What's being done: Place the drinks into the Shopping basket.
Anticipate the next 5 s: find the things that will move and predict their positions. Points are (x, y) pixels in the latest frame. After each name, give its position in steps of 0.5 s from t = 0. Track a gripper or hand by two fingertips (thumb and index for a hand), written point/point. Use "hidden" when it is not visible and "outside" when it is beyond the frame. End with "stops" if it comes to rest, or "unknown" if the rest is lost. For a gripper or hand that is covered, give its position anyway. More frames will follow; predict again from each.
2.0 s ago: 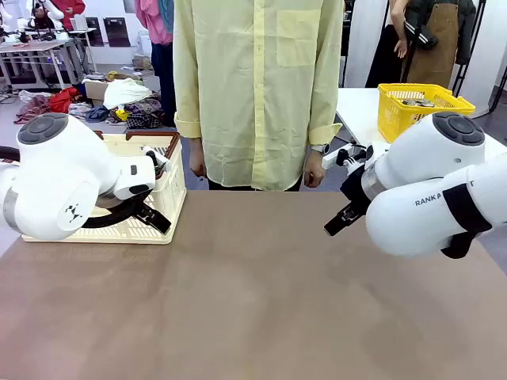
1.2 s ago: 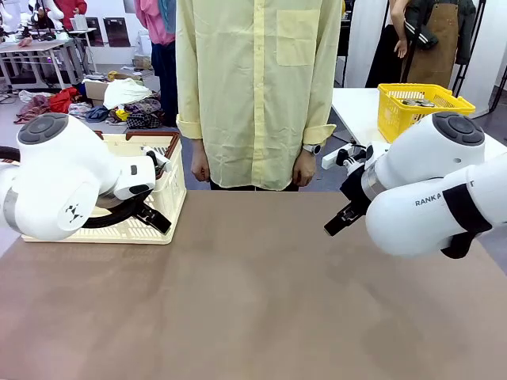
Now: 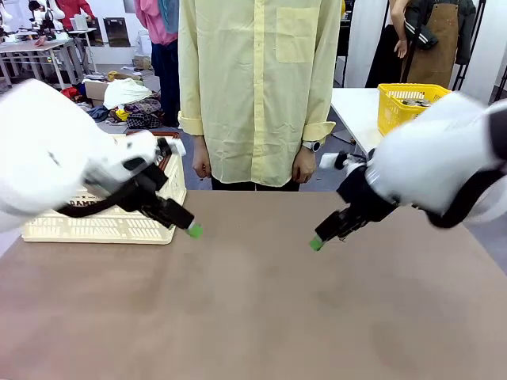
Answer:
green and white drink can: (408, 118) (408, 118) (408, 118) (408, 118) (408, 118) (408, 118) (410, 66) (413, 88) (357, 232) (387, 290) (398, 298)
hand on the left: (209, 177)/(204, 177) (209, 177)/(204, 177) (212, 178)/(206, 179) (228, 181)/(223, 183) (265, 186)/(260, 189) (260, 184)/(255, 188) (252, 186)/(247, 189) (219, 184)/(214, 186) outside outside outside
hand on the right: (293, 180)/(299, 182) (293, 180)/(299, 183) (297, 177)/(302, 180) (328, 148)/(332, 150) (403, 73)/(411, 73) (404, 101)/(417, 101) (405, 64)/(418, 55) (412, 79)/(434, 89) (350, 220)/(380, 230) (373, 277)/(415, 287) (363, 245)/(393, 252)
robot's left gripper: (195, 236)/(172, 226) (130, 153)/(130, 173) outside outside stops
robot's right gripper: (339, 239)/(314, 247) (406, 194)/(403, 162) outside outside stops

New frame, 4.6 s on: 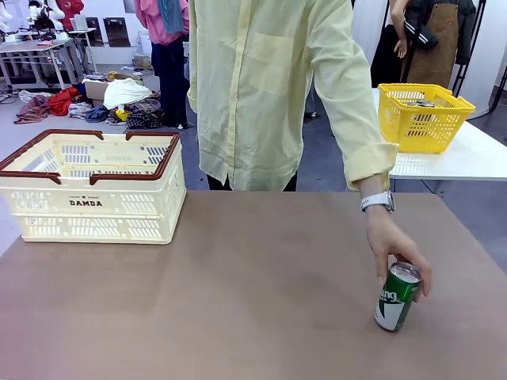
hand on the left: outside outside (224, 172)/(220, 173) (227, 172)/(223, 173) (220, 172)/(215, 173) (216, 173)/(212, 174) (213, 174)/(209, 175) stops
hand on the right: (382, 284)/(426, 294) (359, 236)/(385, 242) (336, 187)/(344, 190) (324, 182)/(329, 185) (315, 178)/(320, 180) (308, 177)/(314, 179) (303, 178)/(308, 180) (298, 178)/(304, 180) stops
robot's right gripper: outside outside outside outside (464, 192)/(446, 161) (445, 195)/(417, 176) (438, 216)/(404, 199) (464, 276)/(409, 271) (461, 286)/(406, 286) (435, 283)/(385, 282) (427, 288)/(379, 286)

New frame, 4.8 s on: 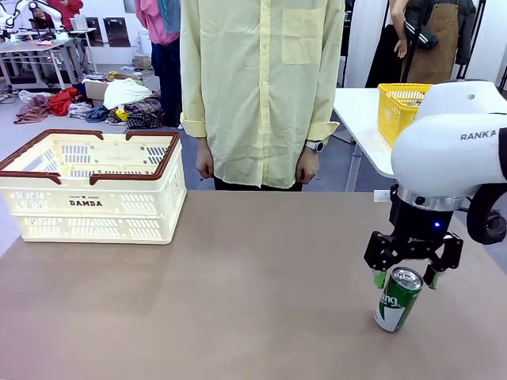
green and white drink can: (398, 299) (399, 299) (399, 299) (425, 280) (461, 247) (456, 221) (350, 212) (226, 222) (209, 241) (208, 247) (209, 251)
robot's right gripper: (427, 287)/(379, 285) (422, 291)/(383, 290) (417, 294)/(388, 293) (423, 289)/(393, 288) (505, 219)/(468, 218) (505, 220)/(468, 219) (368, 197)/(340, 200) (225, 212)/(202, 218) (222, 230)/(200, 237) (220, 235)/(198, 242) (220, 239)/(199, 246)

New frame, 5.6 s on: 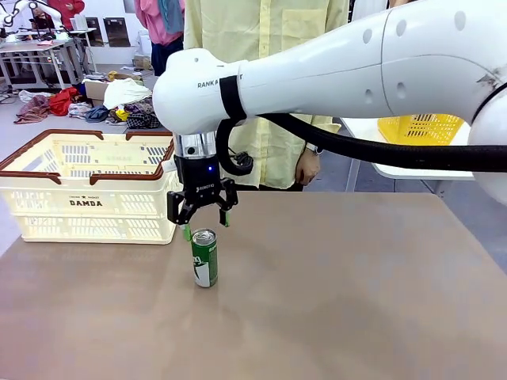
robot's left gripper: outside outside outside outside outside outside (62, 126)/(50, 157) (199, 207)/(163, 208) (197, 202)/(162, 204) (215, 212)/(176, 211) (222, 227)/(179, 227)
robot's right gripper: (225, 229)/(189, 241) (260, 165)/(220, 165) (416, 138)/(391, 94) outside outside outside stops

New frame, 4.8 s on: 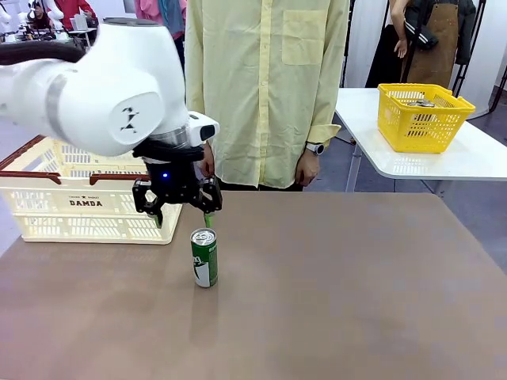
green and white drink can: (204, 258) (204, 258) (204, 258) (204, 258) (204, 258) (205, 258) (205, 258) (198, 231) (186, 189) (177, 173) (153, 133)
robot's left gripper: (209, 225)/(165, 225) (220, 227)/(176, 227) (226, 240)/(185, 241) (226, 257)/(185, 258) (230, 260)/(189, 261) (227, 258)/(190, 257) (219, 259)/(195, 258) (216, 248)/(192, 247) (199, 182)/(171, 180) (200, 193)/(173, 192) (165, 133)/(141, 134)

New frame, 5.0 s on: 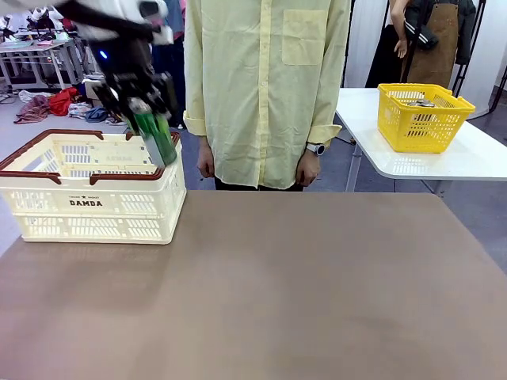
green and white drink can: (153, 133) (140, 141) (126, 149) (113, 157) (116, 181) (116, 188) (119, 196) stops
hand on the left: (213, 177)/(208, 177) (223, 180)/(217, 182) (232, 183)/(227, 186) (242, 187)/(236, 190) (230, 182)/(225, 184) (217, 176)/(212, 177) (212, 173)/(208, 174) (212, 176)/(208, 177) (210, 178)/(206, 179) stops
hand on the right: (297, 184)/(303, 186) (303, 176)/(307, 179) (309, 169)/(312, 172) (314, 161)/(316, 165) (312, 161)/(313, 163) (307, 168)/(310, 171) (306, 173)/(311, 176) (304, 177)/(309, 179) (301, 180)/(307, 183) stops
robot's left gripper: (165, 133)/(141, 134) (121, 127)/(99, 130) (123, 159)/(102, 161) (124, 160)/(103, 162) (125, 185)/(105, 184) (125, 191)/(106, 190) (130, 181)/(101, 180) (129, 158)/(99, 160) (117, 99)/(102, 118) outside/(16, 146) outside

